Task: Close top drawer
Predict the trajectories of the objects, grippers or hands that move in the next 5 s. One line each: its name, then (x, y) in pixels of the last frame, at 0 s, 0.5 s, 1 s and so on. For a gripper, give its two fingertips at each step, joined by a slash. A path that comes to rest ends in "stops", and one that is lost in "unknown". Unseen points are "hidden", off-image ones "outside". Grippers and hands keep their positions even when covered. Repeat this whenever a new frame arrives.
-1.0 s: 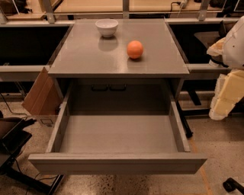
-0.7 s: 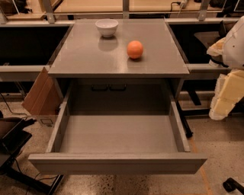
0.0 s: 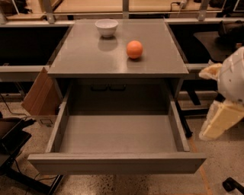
grey top drawer: (118, 128) (118, 128) (118, 128) (118, 128) (118, 128) (119, 124) (119, 118) (118, 112) (119, 101) stops
robot gripper with yellow fingers: (200, 75)/(204, 137) (189, 116)/(192, 157) (178, 158)/(180, 177) (170, 185)/(171, 190) (163, 180)/(164, 184) (154, 171)/(155, 176) (151, 161)/(151, 165) (149, 151)/(149, 155) (148, 142)/(148, 146) (148, 132)/(148, 136) (149, 130)/(149, 133)

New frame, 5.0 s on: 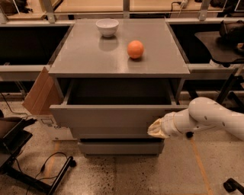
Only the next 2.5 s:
grey top drawer: (119, 100) (119, 97) (119, 93) stops
robot gripper with yellow fingers: (149, 130)/(149, 133) (151, 123)/(152, 126) (155, 115)/(155, 118) (156, 112)/(156, 115) (155, 115)/(155, 119) (162, 126)/(163, 130)

